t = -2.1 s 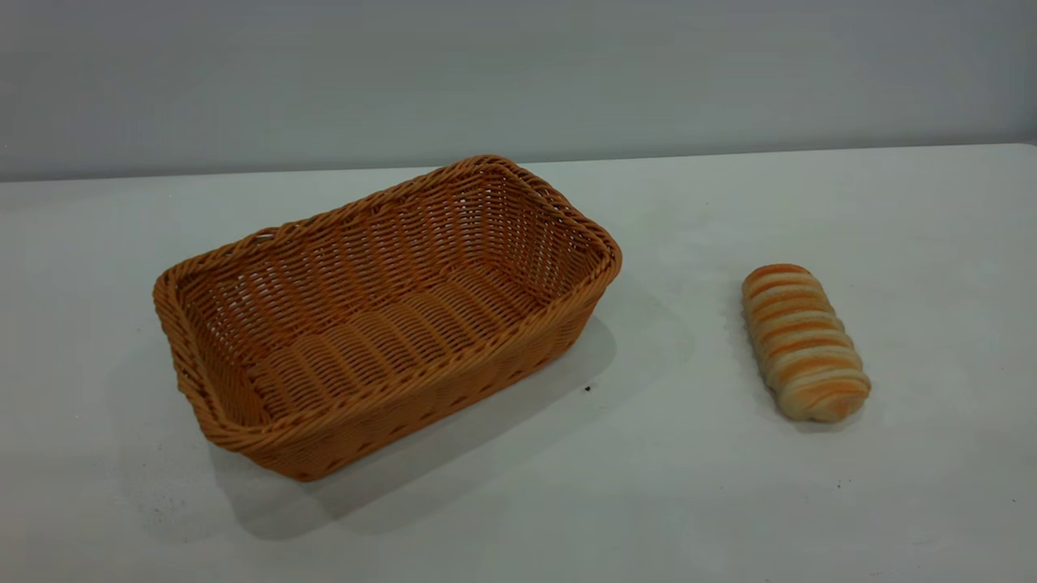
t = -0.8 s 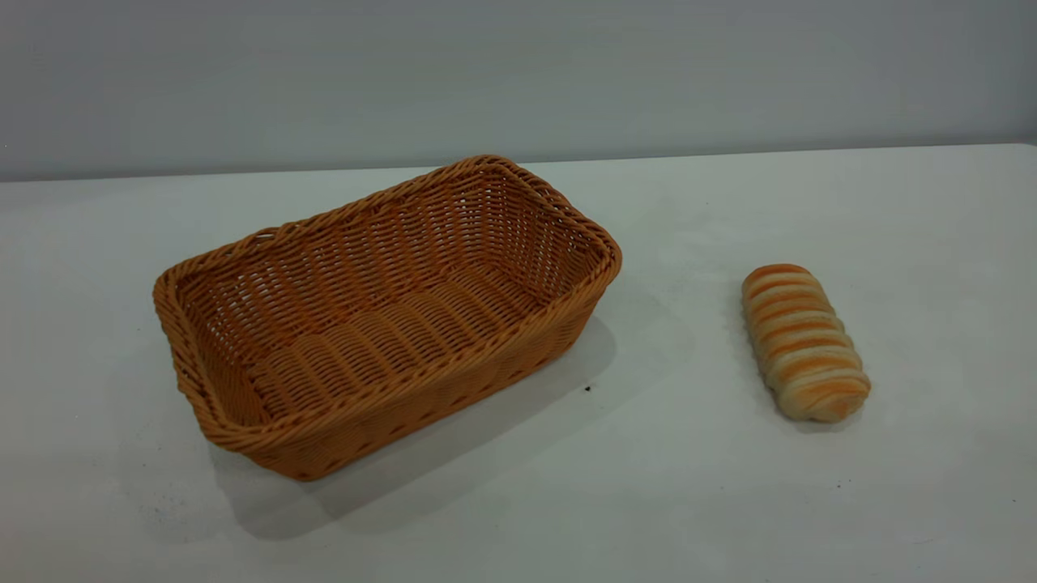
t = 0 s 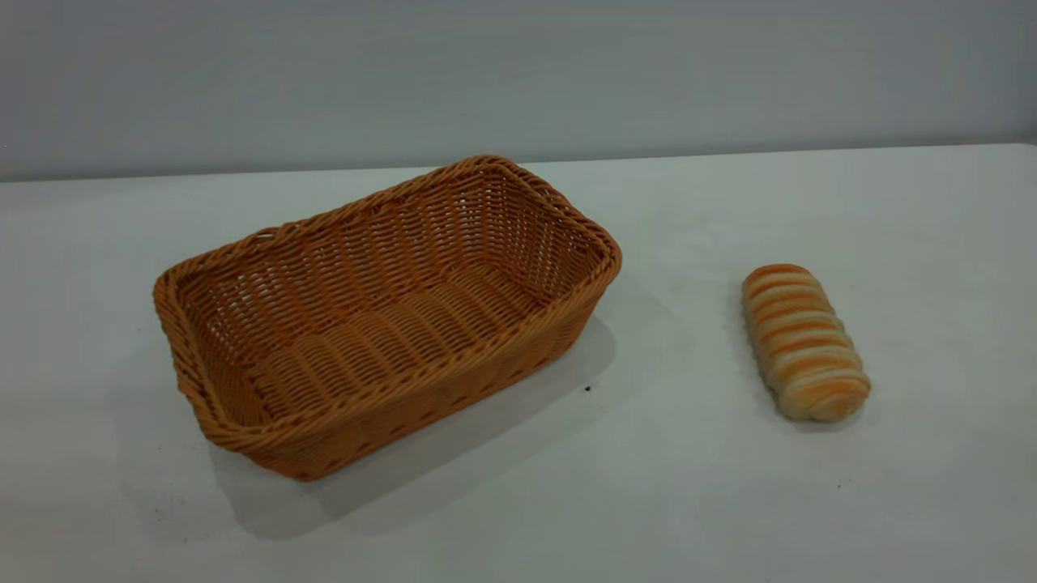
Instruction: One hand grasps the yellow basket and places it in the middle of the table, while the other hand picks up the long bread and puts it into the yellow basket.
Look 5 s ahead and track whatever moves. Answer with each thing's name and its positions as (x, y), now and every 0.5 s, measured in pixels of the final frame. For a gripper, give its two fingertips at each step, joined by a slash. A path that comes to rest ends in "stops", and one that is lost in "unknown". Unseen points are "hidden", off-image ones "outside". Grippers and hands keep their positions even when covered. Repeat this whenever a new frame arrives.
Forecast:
yellow-brown wicker basket: (389, 316) (389, 316) (389, 316) (389, 316) (389, 316) (393, 318) (415, 303) (446, 259) (438, 300) stops
robot's left gripper: outside outside (47, 331)/(126, 309) (120, 362)/(192, 333) (145, 375)/(213, 341) (185, 427)/(243, 395) (224, 403)/(236, 396) (281, 291)/(291, 286) (269, 322)/(279, 319) (266, 325)/(285, 320) (221, 303)/(275, 293)

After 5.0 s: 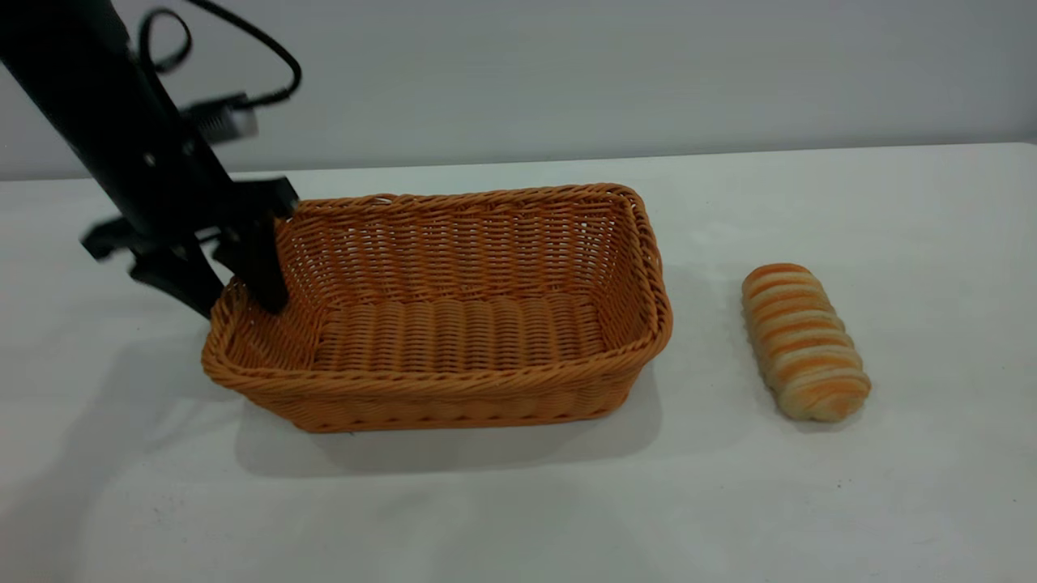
long striped bread: (805, 342) (805, 342) (805, 342) (805, 340) (741, 299) (584, 200) (493, 200) (502, 329) stops
robot's left gripper: (229, 313)/(282, 302) (144, 136)/(205, 127) outside outside outside outside outside outside outside outside outside
robot's right gripper: outside outside (958, 111)/(1007, 109) (812, 276)/(852, 267) (794, 347)/(804, 345) (707, 103)/(709, 103) (461, 187)/(470, 184) (560, 177)/(588, 174) outside outside outside

